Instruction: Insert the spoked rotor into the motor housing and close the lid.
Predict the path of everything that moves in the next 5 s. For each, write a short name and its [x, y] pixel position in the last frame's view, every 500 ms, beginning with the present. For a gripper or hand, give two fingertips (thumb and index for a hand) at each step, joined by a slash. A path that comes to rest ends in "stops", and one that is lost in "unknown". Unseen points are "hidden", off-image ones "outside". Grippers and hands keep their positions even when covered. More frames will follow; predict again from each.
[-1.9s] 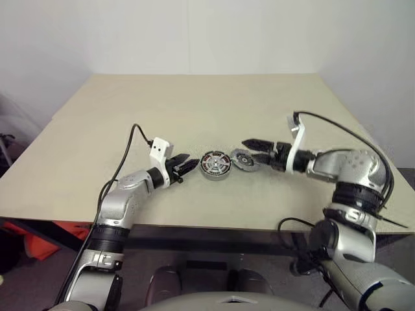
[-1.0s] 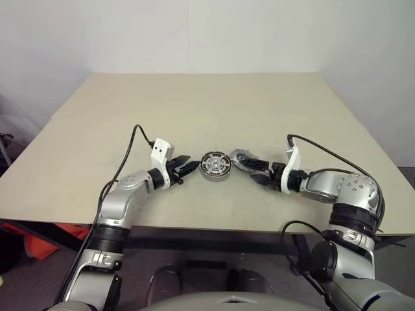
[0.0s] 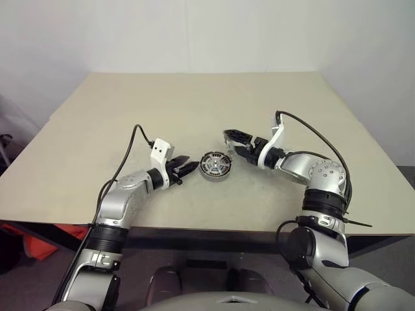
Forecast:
grey round lid: [228, 144] [215, 157] [215, 157] [215, 157] [215, 157] [246, 156] [245, 161] stops
left gripper: [199, 162]/[190, 156] [195, 161]/[185, 155] [190, 159]/[180, 154] [187, 156]/[176, 151] [187, 154]/[177, 149] [187, 154]/[177, 149] [187, 156]/[177, 151] [194, 160]/[185, 155] [195, 160]/[186, 155] [194, 160]/[185, 155] [193, 161]/[183, 156]
right gripper: [224, 132]/[233, 148] [211, 130]/[219, 133] [210, 146]/[224, 139] [227, 159]/[240, 143] [239, 165]/[252, 147] [253, 163]/[265, 146] [278, 159]/[289, 144] [265, 159]/[276, 148] [264, 168]/[272, 165] [254, 168]/[261, 171] [246, 159]/[254, 167]
human hand: outside outside outside outside [215, 151]/[204, 147] [305, 114]/[292, 111] outside outside outside outside outside

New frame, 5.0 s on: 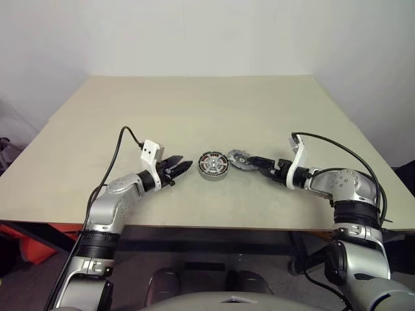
grey round lid: [243, 160] [243, 159] [244, 157] [230, 145] [220, 150] [220, 150] [220, 150] [220, 150] [219, 150] [220, 151] [218, 162]
right gripper: [246, 159]/[254, 167] [233, 155]/[245, 166] [230, 152]/[240, 162] [220, 144]/[230, 152] [217, 144]/[225, 148] [216, 143]/[233, 133] [207, 148]/[224, 137] [208, 150]/[225, 141] [210, 149]/[224, 141] [211, 151]/[223, 141] [212, 164]/[220, 150]

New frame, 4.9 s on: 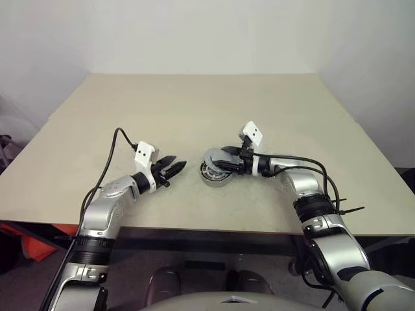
grey round lid: [219, 160] [217, 170] [217, 171] [217, 172] [217, 172] [219, 173] [221, 174] [223, 175] stops
round motor housing with spoked rotor: [217, 172] [217, 175] [218, 175] [218, 176] [218, 176] [219, 176] [221, 177] [224, 178] stops
left gripper: [187, 161]/[176, 156] [186, 161]/[176, 156] [186, 162]/[175, 156] [185, 162]/[175, 156] [185, 162]/[175, 156] [188, 162]/[178, 157] [190, 160]/[180, 156] [193, 160]/[183, 156] [202, 163]/[194, 160] [211, 165]/[206, 164] [214, 168]/[209, 168]
right gripper: [212, 162]/[221, 148] [211, 173]/[218, 157] [211, 176]/[217, 159] [210, 177]/[217, 159] [210, 176]/[217, 159] [212, 177]/[217, 160] [214, 178]/[219, 161] stops

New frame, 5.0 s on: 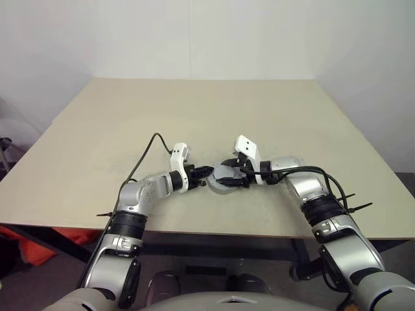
grey round lid: [223, 176] [223, 177] [227, 176] [227, 176] [228, 176] [226, 175] [222, 173] [219, 171] [216, 166] [213, 158] [213, 138]
round motor housing with spoked rotor: [224, 179] [223, 180] [227, 179] [227, 179] [228, 179] [226, 179] [222, 178] [219, 176] [216, 170] [214, 162] [214, 143]
left gripper: [214, 168]/[209, 168] [214, 166]/[209, 167] [215, 167]/[211, 168] [216, 166]/[211, 168] [216, 166]/[211, 168] [214, 167]/[210, 168] [211, 165]/[207, 168] [207, 164]/[203, 167] [190, 157]/[187, 162] [176, 151]/[173, 157] [161, 139]/[160, 146]
right gripper: [216, 180]/[220, 163] [216, 180]/[224, 159] [222, 163]/[231, 146] [236, 161]/[244, 158] [243, 173]/[250, 174] [231, 176]/[240, 180] [222, 173]/[232, 179] [218, 169]/[228, 175] [216, 159]/[226, 170] [214, 149]/[224, 163] [217, 130]/[222, 147]

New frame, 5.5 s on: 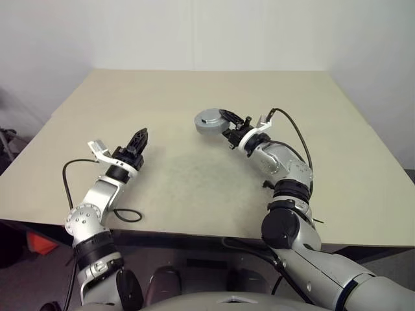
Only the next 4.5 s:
grey round lid: [212, 119] [195, 119] [192, 123] [192, 125] [192, 128] [160, 132] [127, 149] [123, 152] stops
round motor housing with spoked rotor: [213, 124] [196, 124] [193, 128] [193, 130] [193, 132] [161, 135] [129, 152] [124, 155] stops
left gripper: [147, 128]/[147, 135] [164, 118]/[170, 132] [187, 112]/[189, 130] [191, 115]/[193, 133] [192, 120]/[193, 136] [161, 125]/[162, 140] [126, 140]/[129, 154] [114, 140]/[117, 155] [107, 135]/[107, 146] [177, 146]/[164, 140]
right gripper: [219, 110]/[220, 131] [201, 109]/[206, 131] [196, 112]/[202, 133] [196, 115]/[202, 135] [200, 109]/[205, 133] [211, 107]/[216, 128] [217, 107]/[222, 126] [212, 110]/[218, 128] [212, 117]/[220, 128] [229, 139]/[243, 130]

